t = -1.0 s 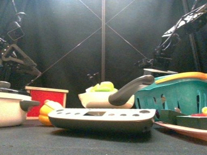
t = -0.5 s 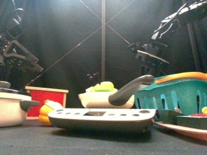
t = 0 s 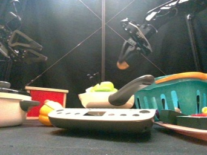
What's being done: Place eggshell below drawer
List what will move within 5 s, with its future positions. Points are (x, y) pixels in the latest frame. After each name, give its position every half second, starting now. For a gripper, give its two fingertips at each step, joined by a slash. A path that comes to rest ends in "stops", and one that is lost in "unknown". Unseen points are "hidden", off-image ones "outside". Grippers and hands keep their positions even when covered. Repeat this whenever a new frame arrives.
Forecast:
brown eggshell: (123, 65) (82, 58) (63, 73) (58, 84) (59, 86) (57, 85) (55, 83) stops
left gripper: (42, 48)/(47, 59) (48, 46)/(48, 57) (46, 52)/(45, 61) (46, 53)/(44, 63) stops
right gripper: (119, 62)/(122, 63) (79, 55)/(81, 56) (58, 70)/(61, 71) (53, 82)/(57, 82) (53, 83)/(59, 84) (50, 81)/(60, 83) (47, 79)/(59, 83) (45, 78)/(57, 81) (43, 79)/(56, 82) (43, 80)/(57, 83) (44, 75)/(57, 79)

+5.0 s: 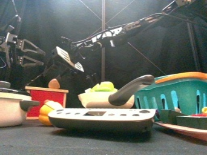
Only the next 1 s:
brown eggshell: (54, 84) (53, 96) (37, 115)
right gripper: (44, 75)/(57, 79) (46, 72)/(58, 78) (52, 73)/(64, 78)

